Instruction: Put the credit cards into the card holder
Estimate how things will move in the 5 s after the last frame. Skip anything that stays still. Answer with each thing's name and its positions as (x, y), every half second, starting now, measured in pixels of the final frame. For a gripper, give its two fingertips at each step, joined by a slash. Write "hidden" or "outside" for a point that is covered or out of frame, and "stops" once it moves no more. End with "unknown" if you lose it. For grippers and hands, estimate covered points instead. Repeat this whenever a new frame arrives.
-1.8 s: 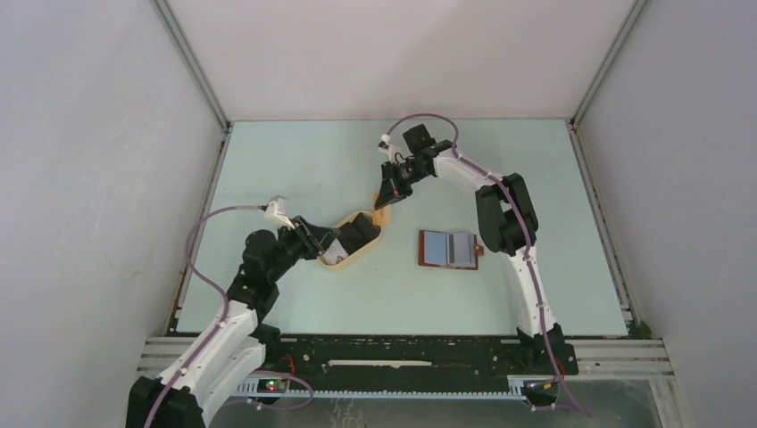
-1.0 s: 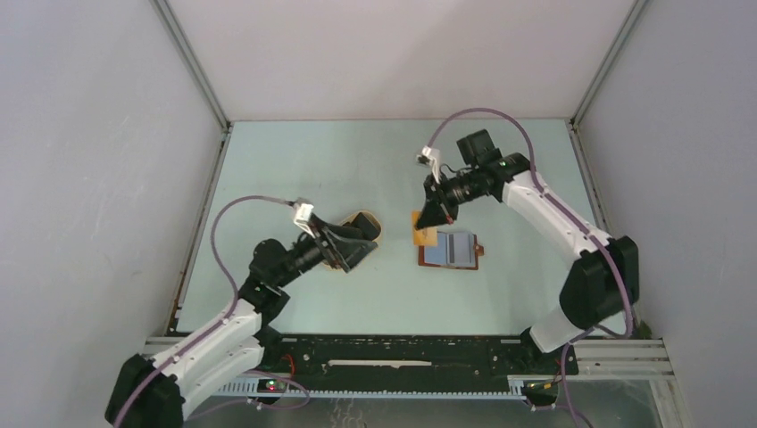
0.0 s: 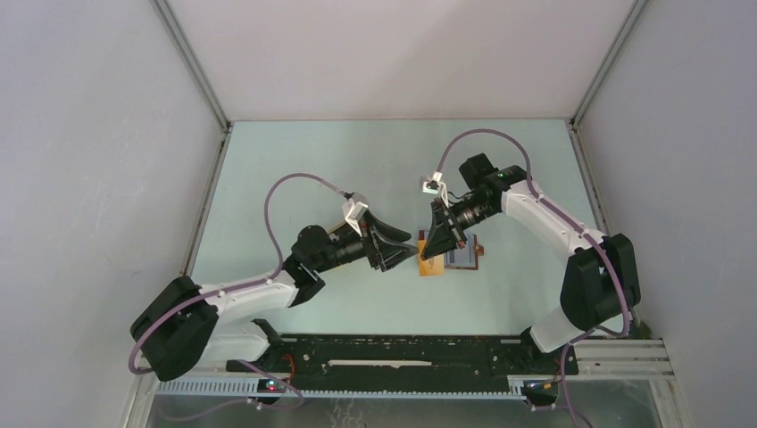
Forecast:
orange credit card: (431, 258) (431, 259) (433, 259) (428, 250) (433, 240) (434, 242) (436, 242) (438, 241) (438, 242) stops
robot's left gripper: (411, 236)/(418, 249) (426, 247)/(426, 247) (428, 248)/(428, 248) (418, 239)/(418, 239) (427, 228)/(427, 228) (428, 232)/(428, 232) (430, 231)/(430, 231) (431, 230)/(431, 230) (431, 230)/(431, 230) (429, 234)/(429, 234) (428, 237)/(428, 237)
robot's right gripper: (422, 256)/(422, 256) (423, 257)/(423, 257) (425, 261)/(424, 256) (455, 234)/(458, 227) (460, 253)/(461, 250) stops

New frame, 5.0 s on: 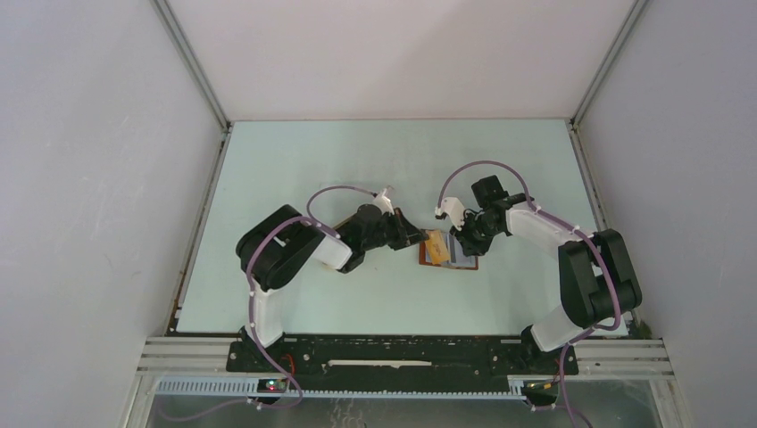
orange credit card: (436, 247) (439, 247) (442, 247) (443, 249) (445, 250) (447, 251) (450, 252) (451, 252) (453, 252) (458, 250) (459, 248)
robot's left gripper: (428, 237)/(428, 237) (431, 237)/(431, 237) (434, 236)/(434, 236) (435, 240)/(435, 240) (437, 240)/(437, 240) (440, 240)/(440, 240) (442, 240)/(442, 240) stops
robot's right gripper: (465, 253)/(465, 253) (465, 253)/(465, 253) (465, 253)/(465, 253) (465, 253)/(465, 253) (464, 254)/(465, 253) (464, 254)/(464, 253) (449, 253)/(450, 250) (433, 255)/(433, 251) (437, 251)/(437, 248) (446, 249)/(447, 246) (455, 244)/(456, 240)

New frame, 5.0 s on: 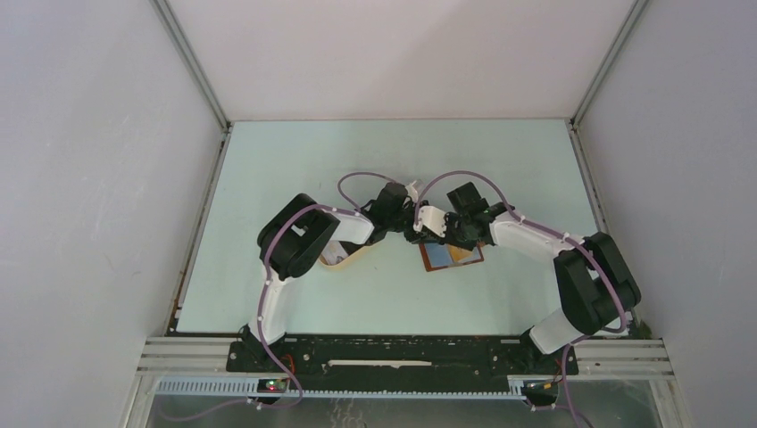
orange credit card: (459, 248) (461, 247) (461, 246) (460, 241) (459, 239) (459, 237) (455, 231) stops
robot's left gripper: (440, 241)/(447, 239) (435, 241)/(441, 239) (435, 243)/(435, 243) (435, 243)/(435, 243) (435, 243)/(435, 243) (435, 243)/(435, 243) (435, 243)/(436, 243) (420, 211)/(423, 212) (337, 223)/(361, 226) (312, 251)/(333, 247) (307, 253)/(328, 249)
robot's right gripper: (456, 243)/(457, 240) (441, 254)/(442, 250) (447, 253)/(447, 250) (452, 247)/(453, 244) (452, 246)/(453, 241) (448, 249)/(449, 247) (453, 244)/(455, 240) (452, 229)/(463, 201) (408, 227)/(413, 206) (360, 214)/(368, 206) (362, 219)/(372, 211)

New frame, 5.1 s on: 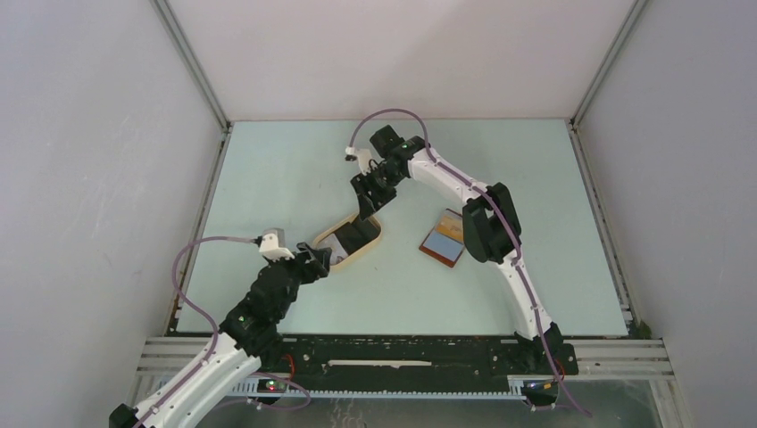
robot's left gripper: (307, 253)/(328, 249) (307, 253)/(328, 248) (306, 253)/(328, 248) (307, 253)/(328, 249) (320, 253)/(339, 249) stops
robot's right gripper: (362, 220)/(371, 212) (360, 225)/(369, 218) (359, 228)/(366, 223) (362, 226)/(362, 226) (362, 222)/(362, 222) (360, 226)/(362, 225) stops

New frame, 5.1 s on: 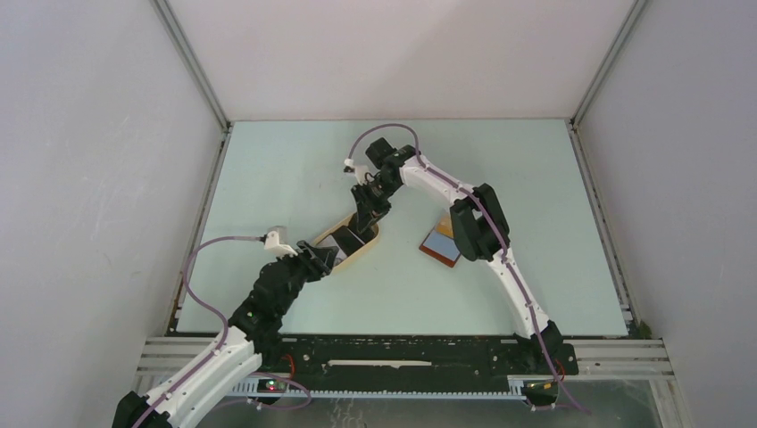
robot's left gripper: (323, 251)/(335, 248) (324, 251)/(336, 248) (324, 251)/(336, 248) (324, 251)/(336, 248) (323, 251)/(335, 248) (325, 252)/(337, 249) (327, 252)/(339, 249) (327, 252)/(339, 249) (327, 252)/(339, 249) (325, 234)/(342, 230) (343, 205)/(354, 207)
robot's right gripper: (361, 230)/(364, 229) (363, 227)/(365, 226) (365, 224)/(367, 223) (367, 221)/(367, 221) (369, 216)/(369, 216) (367, 210)/(367, 210) (365, 215)/(365, 215) stops

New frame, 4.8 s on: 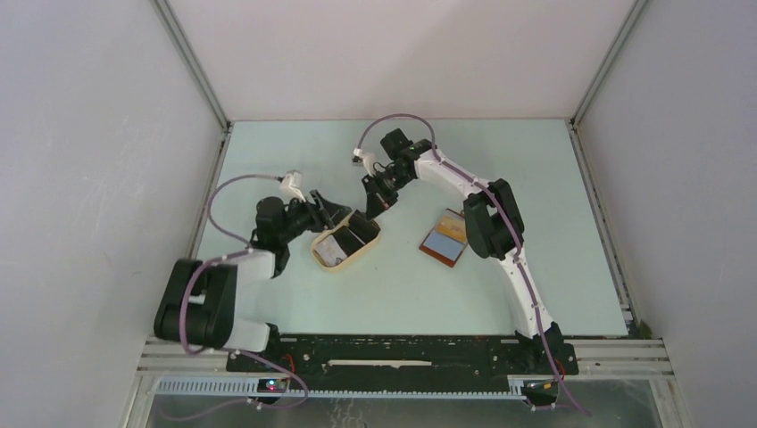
black credit card: (364, 227) (361, 226) (358, 218) stops
robot's left gripper: (336, 210)/(349, 209) (344, 203)/(352, 205) (329, 210)/(337, 208) (331, 218)/(336, 214) (344, 222)/(346, 219) stops
robot's right gripper: (367, 220)/(367, 220) (365, 217)/(365, 217) (364, 210)/(364, 210) stops

